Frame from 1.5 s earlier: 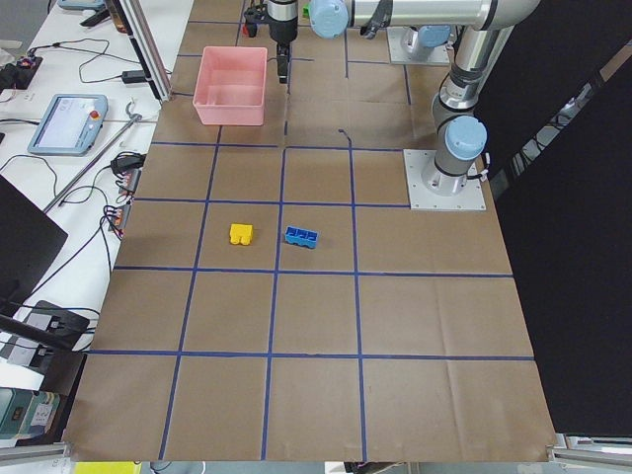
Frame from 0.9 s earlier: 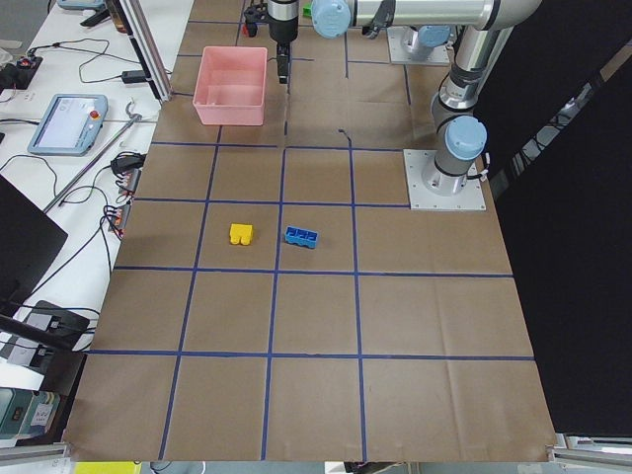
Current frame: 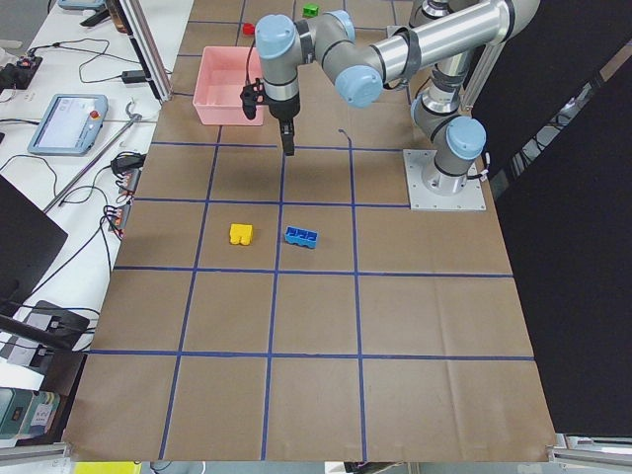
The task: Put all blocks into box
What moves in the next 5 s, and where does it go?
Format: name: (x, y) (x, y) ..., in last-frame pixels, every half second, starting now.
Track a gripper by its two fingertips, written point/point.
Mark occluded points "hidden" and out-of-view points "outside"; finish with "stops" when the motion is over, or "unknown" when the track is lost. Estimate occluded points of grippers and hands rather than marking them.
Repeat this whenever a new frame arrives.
blue block: (301, 237) (301, 237) (301, 237) (299, 236) (293, 231) (286, 226) (266, 188) (235, 121) (226, 85) (229, 88) (233, 97)
right gripper: (289, 155)/(288, 147) (288, 192)/(289, 182) (286, 229)/(290, 216) (284, 253)/(289, 239) (277, 243)/(283, 231) (270, 233)/(276, 224) (250, 190)/(256, 183) (220, 122)/(226, 115) (214, 85)/(219, 78) (213, 88)/(219, 80) (213, 99)/(219, 88)

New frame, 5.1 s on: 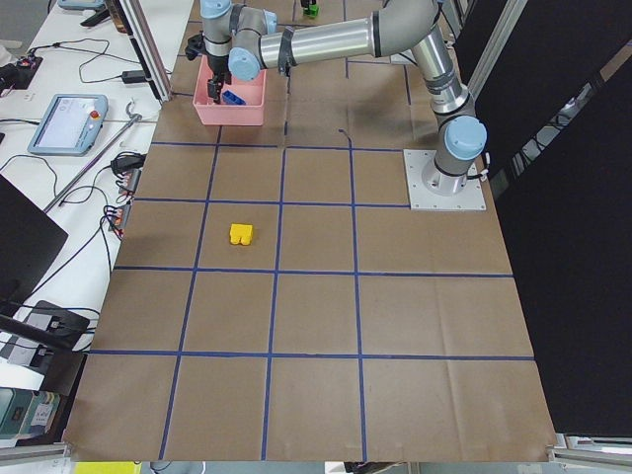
yellow block: (241, 234) (241, 234) (241, 234) (241, 234) (241, 234) (236, 209) (227, 166) (219, 123) (225, 105) (232, 93) (232, 93)
green block: (310, 11) hidden hidden hidden (262, 4) (259, 19) (254, 44) (249, 69) hidden hidden hidden
right gripper: (213, 101)/(219, 90) (219, 165)/(223, 153) (224, 229)/(227, 215) (228, 237)/(231, 225) (232, 242)/(234, 231) (230, 219)/(232, 209) (223, 176)/(225, 166) (215, 133)/(217, 123) (223, 110)/(224, 101) (235, 91)/(236, 83) (262, 75)/(263, 68)
left gripper: (307, 12)/(311, 6) outside outside outside (259, 5)/(263, 0) (256, 11)/(260, 6) (251, 23)/(254, 17) (247, 34)/(249, 27) outside outside outside

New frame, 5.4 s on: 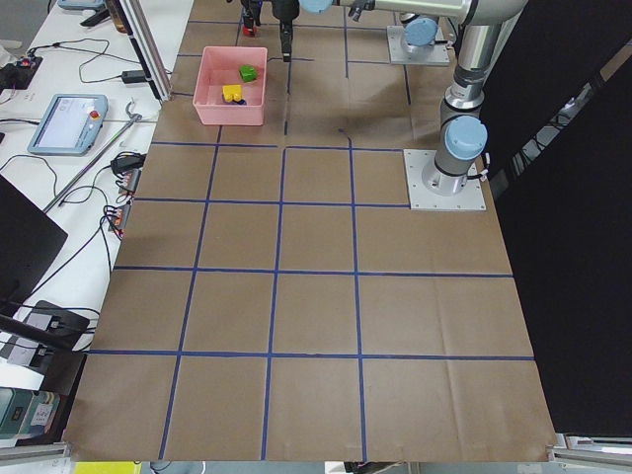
red block: (249, 29) (243, 19) (237, 10) (232, 10) (232, 34) (231, 58) (231, 77) stops
right gripper: (286, 61)/(286, 54) (293, 67)/(293, 60) (299, 73)/(299, 66) stops
left gripper: (248, 31)/(249, 25) (244, 22)/(244, 16) (240, 14)/(239, 8) (237, 13)/(236, 7) (236, 33)/(235, 27) (235, 53)/(234, 47) (237, 62)/(236, 56) (250, 32)/(249, 27) outside outside outside

